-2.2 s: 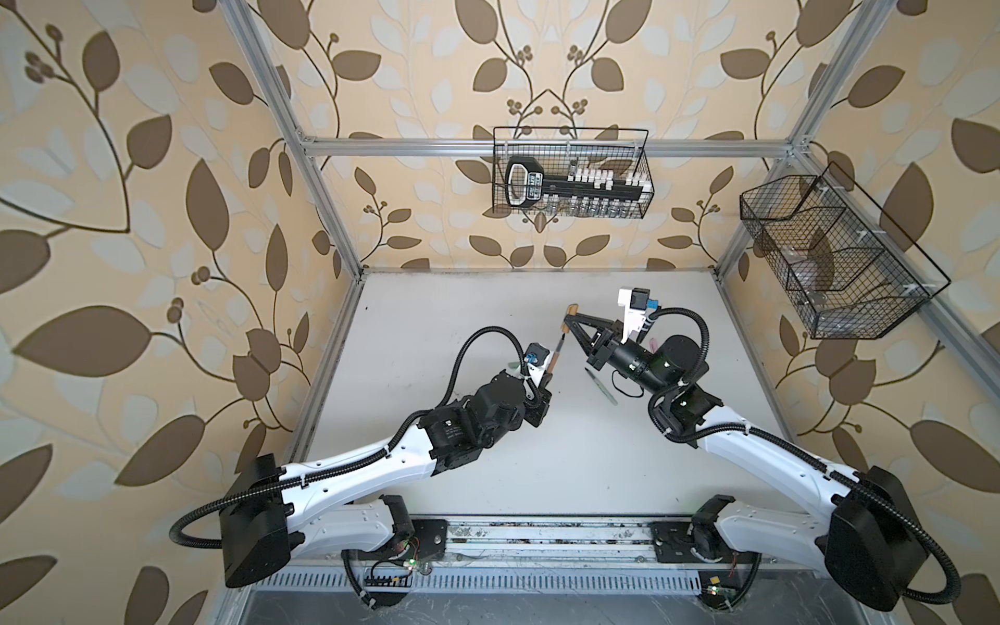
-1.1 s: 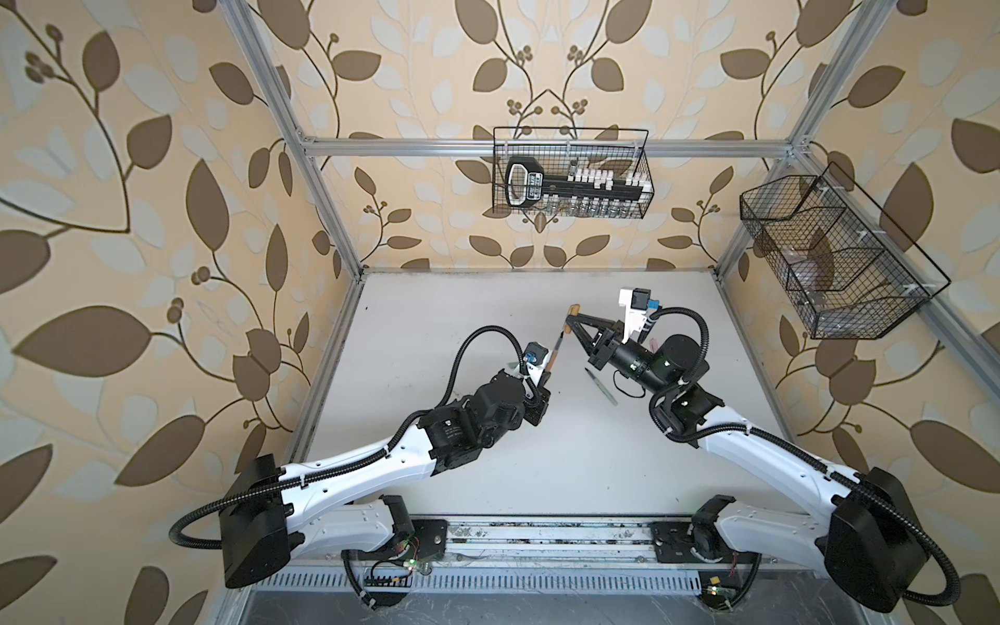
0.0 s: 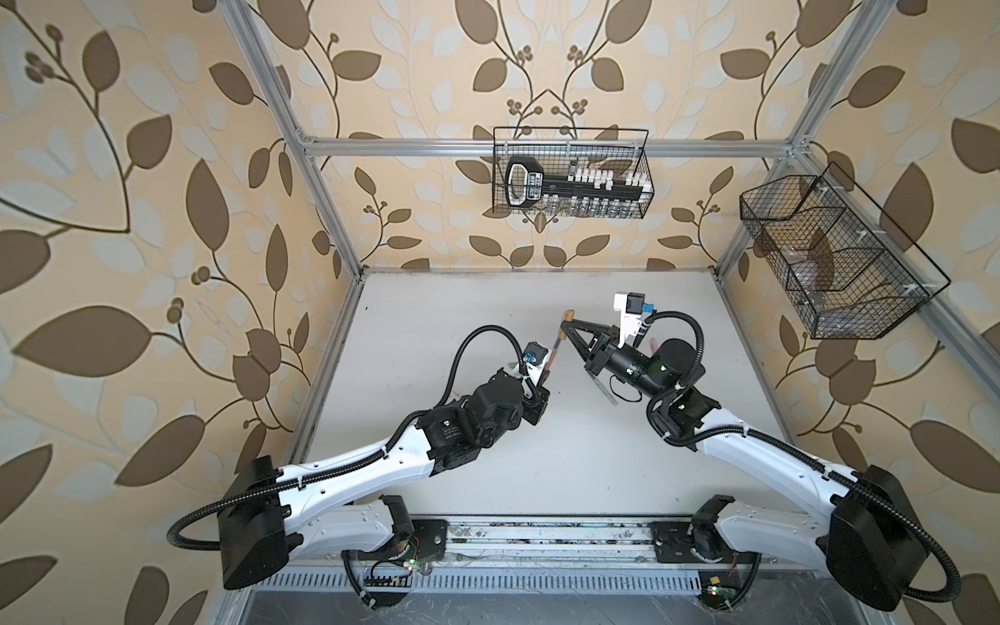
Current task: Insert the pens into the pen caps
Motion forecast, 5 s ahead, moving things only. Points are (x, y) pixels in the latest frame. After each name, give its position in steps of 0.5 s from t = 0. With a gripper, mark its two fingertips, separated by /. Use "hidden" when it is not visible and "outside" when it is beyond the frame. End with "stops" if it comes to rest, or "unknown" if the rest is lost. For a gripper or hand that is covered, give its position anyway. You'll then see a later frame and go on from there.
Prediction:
robot's right gripper: (564, 324)/(565, 323) (570, 312)/(572, 311) (563, 316)/(564, 315) (567, 315)/(569, 314) (577, 305)/(578, 303) (561, 313)/(562, 312) (565, 306)/(567, 304) (567, 302)/(569, 300) (562, 305)/(564, 304) (561, 311)/(563, 309) (556, 317)/(558, 316)

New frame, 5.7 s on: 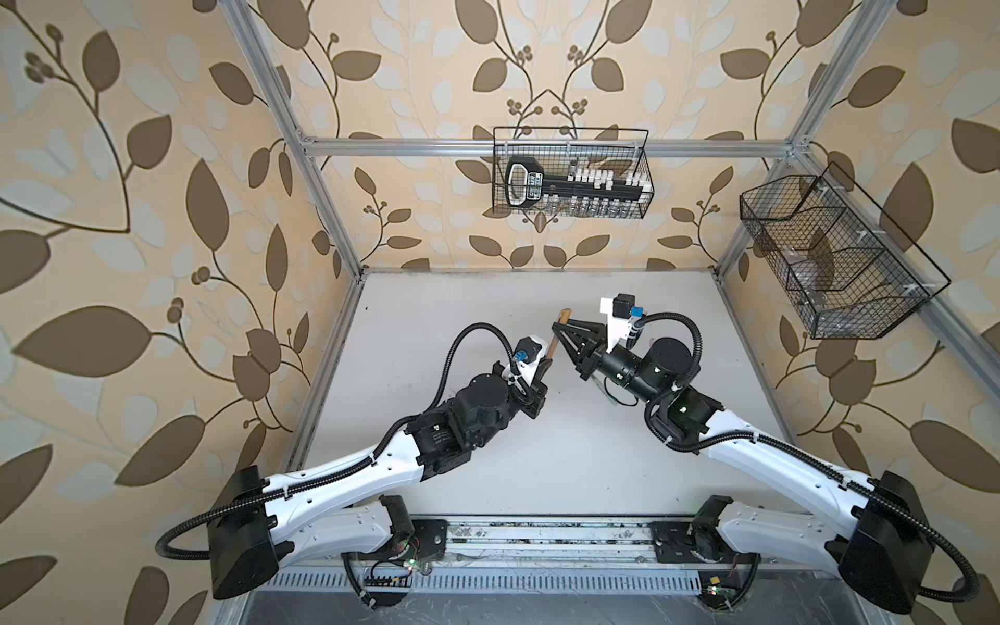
robot's left gripper: (547, 360)/(549, 361) (551, 362)/(553, 363) (553, 367)/(555, 368) (554, 368)/(556, 370) (539, 347)/(556, 361) (552, 370)/(562, 382) (557, 377)/(562, 383) (557, 376)/(559, 379) (557, 367)/(559, 369) stops
robot's right gripper: (554, 325)/(559, 321) (568, 324)/(581, 314) (549, 341)/(558, 330) (550, 337)/(552, 336) (553, 340)/(554, 338) (555, 340)/(556, 339) (554, 337)/(555, 336) (552, 339)/(554, 337) (554, 348)/(561, 339) (574, 335)/(583, 326) (568, 319)/(576, 310)

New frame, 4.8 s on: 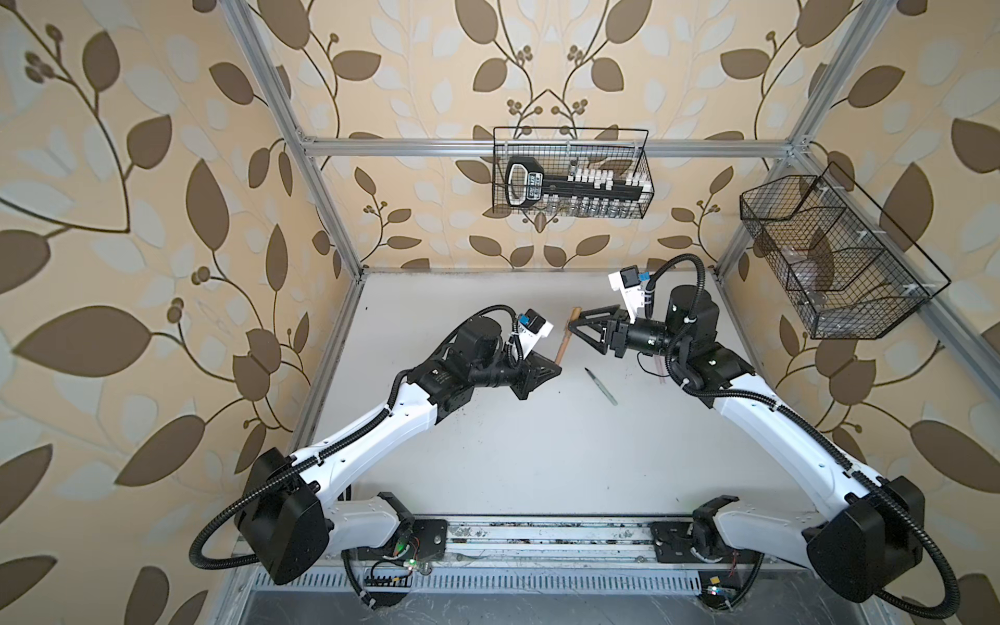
orange pen: (562, 347) (564, 347) (566, 347) (565, 350) (564, 350) (562, 350) (582, 356) (609, 364) (633, 373) stops
orange pen cap: (573, 320) (575, 321) (576, 322) (579, 326) (577, 326) (573, 325) (589, 331) (611, 339) (632, 350) stops
robot's left gripper: (557, 367)/(559, 370) (558, 369)/(560, 371) (559, 367)/(561, 369) (558, 363)/(560, 365) (558, 361)/(560, 363) (554, 361)/(556, 363) (552, 336)/(565, 345) (496, 327)/(531, 339) (464, 349)/(503, 352) (463, 356)/(503, 359) (458, 359)/(498, 362)
robot's right gripper: (570, 325)/(578, 317) (565, 313)/(571, 307) (566, 312)/(567, 311) (572, 318)/(574, 318) (573, 318)/(575, 317) (566, 319)/(568, 319) (571, 320)/(573, 320) (604, 308)/(607, 308) (627, 345)/(630, 345) stops

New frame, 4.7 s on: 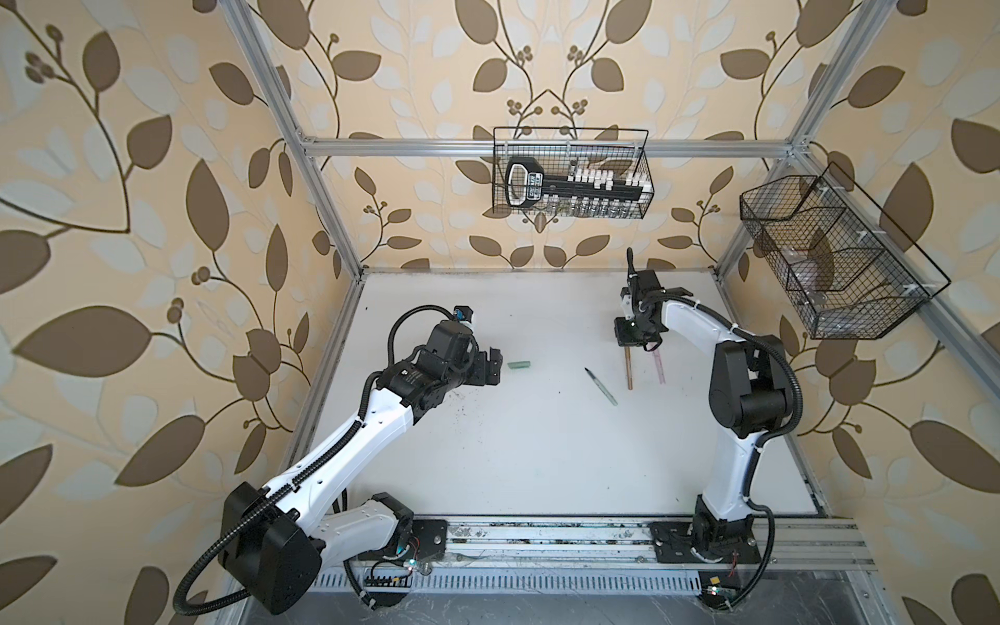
green pen: (602, 386) (602, 386) (602, 386) (602, 386) (602, 386) (600, 386) (592, 389) (559, 417) (545, 428) (548, 432) (547, 437)
robot's left gripper: (461, 356)/(501, 360) (457, 361)/(497, 364) (455, 359)/(496, 362) (456, 360)/(496, 363) (452, 365)/(492, 367) (450, 364)/(491, 366) (450, 367)/(491, 369) (452, 375)/(492, 377) (465, 412)/(502, 410) (482, 422)/(518, 418) (490, 426)/(524, 421)
robot's right gripper: (622, 342)/(625, 342) (618, 346)/(628, 345) (624, 334)/(641, 333) (597, 377)/(618, 373) (593, 395)/(612, 391) (596, 397)/(609, 394) (592, 405)/(597, 404) (554, 437)/(557, 437) (537, 441)/(550, 441) stops

